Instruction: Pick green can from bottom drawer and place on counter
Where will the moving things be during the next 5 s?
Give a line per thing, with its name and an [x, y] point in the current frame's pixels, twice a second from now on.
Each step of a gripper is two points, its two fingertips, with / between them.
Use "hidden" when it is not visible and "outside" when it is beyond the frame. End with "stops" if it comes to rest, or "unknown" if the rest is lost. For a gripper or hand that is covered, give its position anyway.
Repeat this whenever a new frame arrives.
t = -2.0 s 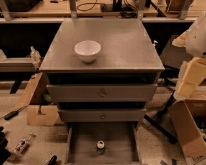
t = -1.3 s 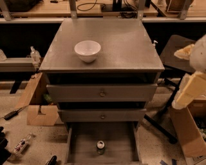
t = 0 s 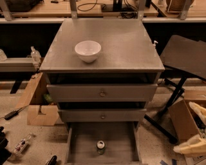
robot gripper: [190, 103]/[174, 149] [181, 112]/[167, 155] [173, 126]/[158, 164] [161, 133]/[148, 164] [148, 138]/[137, 164] [143, 137]/[132, 164] [132, 134]/[124, 164] [120, 131]/[114, 162] [113, 131]/[109, 161] [109, 131]/[105, 160] [107, 131]/[102, 159]

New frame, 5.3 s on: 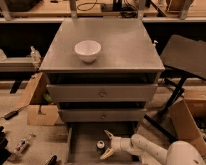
green can: [101, 147] [100, 148] [100, 149] [102, 149] [108, 148] [112, 151] [117, 142] [122, 117] [124, 95] [124, 74] [124, 53]
robot gripper: [105, 131]/[101, 158] [102, 136]/[99, 157] [99, 141]/[97, 155] [101, 141]/[99, 153] [107, 139]/[104, 151] [111, 139]/[107, 154] [116, 129]/[112, 145] [123, 103]/[115, 118] [125, 80]/[116, 95] [126, 58]/[116, 73] [126, 36]/[116, 51]

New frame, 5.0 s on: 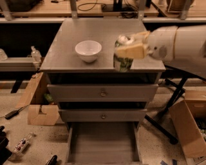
green can: [124, 53] [124, 31] [123, 9] [124, 3] [124, 4] [122, 8] [123, 15] [128, 23] [132, 30] stops
robot gripper: [126, 36]/[116, 51] [126, 18]/[115, 27] [125, 0]/[114, 3] [126, 0]/[115, 1] [126, 0]/[115, 0] [125, 0]/[115, 1] [126, 2]/[117, 9] [129, 12]/[122, 18] [132, 19]/[126, 24] [131, 19]/[125, 24] [132, 19]/[121, 26]

